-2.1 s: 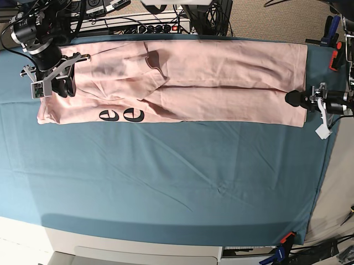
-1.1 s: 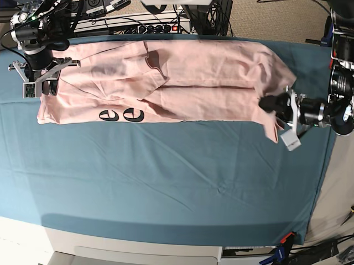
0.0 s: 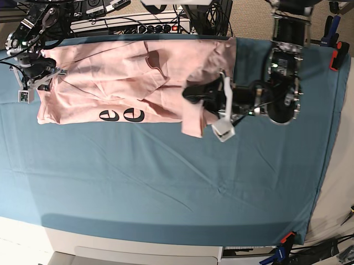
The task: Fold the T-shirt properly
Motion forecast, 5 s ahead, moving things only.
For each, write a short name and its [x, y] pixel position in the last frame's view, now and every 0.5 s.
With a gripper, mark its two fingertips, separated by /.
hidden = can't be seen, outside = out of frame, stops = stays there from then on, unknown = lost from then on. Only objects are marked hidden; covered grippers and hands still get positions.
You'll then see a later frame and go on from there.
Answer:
pink T-shirt with black print: [139, 83] [131, 83] [129, 82] stops
robot's left gripper: [187, 100]/[187, 98] [144, 99]/[143, 97] [142, 100]/[139, 94] [154, 97]/[154, 97] [183, 96]/[183, 96] [189, 102]/[188, 102] [155, 90]/[155, 90] [119, 67]/[119, 66] [172, 105]/[171, 104] [179, 86]/[179, 86] [153, 72]/[153, 72]

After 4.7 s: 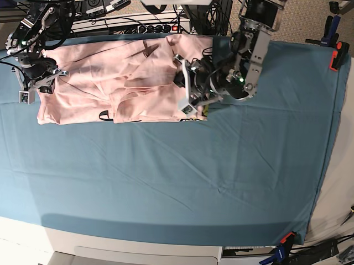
pink T-shirt with black print: [128, 81] [126, 81] [124, 81] [128, 83] [130, 84] [130, 84] [130, 84] [130, 84] [132, 84] [137, 84] [162, 83]
robot's left gripper: [175, 82]/[174, 82] [149, 71]/[148, 70] [133, 70]/[132, 70] [173, 84]/[173, 84] [188, 103]/[188, 103] [197, 120]/[196, 120] [236, 140]/[223, 130] [230, 140]/[218, 131] [230, 140]/[218, 131] [237, 139]/[225, 130] [238, 135]/[226, 126]
robot's right gripper: [54, 87]/[49, 86] [54, 87]/[49, 86] [54, 87]/[49, 86] [54, 87]/[49, 86] [54, 88]/[49, 87] [56, 87]/[46, 85] [38, 90]/[30, 85] [58, 98]/[55, 93] [68, 95]/[66, 93] [81, 96]/[80, 96] [152, 76]/[151, 77]

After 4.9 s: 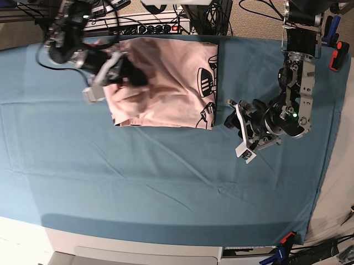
pink T-shirt with black print: [161, 83] [166, 84] [171, 84] [170, 84] [169, 83] [169, 83] [169, 83] [169, 83] [167, 82] stops
robot's left gripper: [238, 136]/[226, 127] [238, 135]/[226, 126] [238, 135]/[226, 126] [238, 135]/[226, 126] [253, 125]/[241, 116] [257, 88]/[245, 80] [230, 63]/[215, 54] [218, 62]/[203, 55] [194, 53]/[179, 43] [192, 55]/[177, 45] [188, 56]/[187, 56]
robot's right gripper: [145, 78]/[144, 79] [174, 94]/[173, 94] [185, 97]/[183, 97] [207, 90]/[199, 96] [167, 113]/[158, 119] [98, 116]/[87, 118] [114, 141]/[107, 140] [140, 122]/[133, 125] [141, 122]/[133, 125] [141, 122]/[133, 125] [137, 123]/[136, 124]

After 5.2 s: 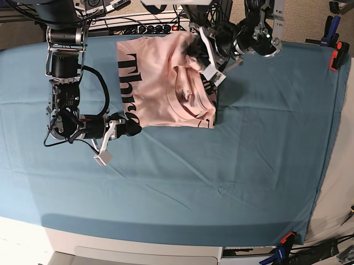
pink T-shirt with black print: [166, 82] [176, 84] [187, 91] [193, 93] stops
robot's left gripper: [192, 59]/[191, 58] [208, 82]/[207, 82] [220, 120]/[220, 119] [223, 130]/[218, 126] [253, 155]/[253, 155] [241, 116]/[240, 116] [208, 112]/[208, 111] [216, 118]/[215, 117] [253, 153]/[252, 152] [320, 140]/[319, 140] [302, 26]/[302, 26]
robot's right gripper: [137, 123]/[137, 124] [144, 97]/[144, 97] [158, 65]/[157, 65] [171, 62]/[166, 65] [129, 112]/[127, 113] [159, 91]/[159, 91] [189, 62]/[189, 62] [168, 60]/[168, 60] [156, 55]/[155, 55] [63, 39]/[62, 39] [65, 12]/[65, 12]

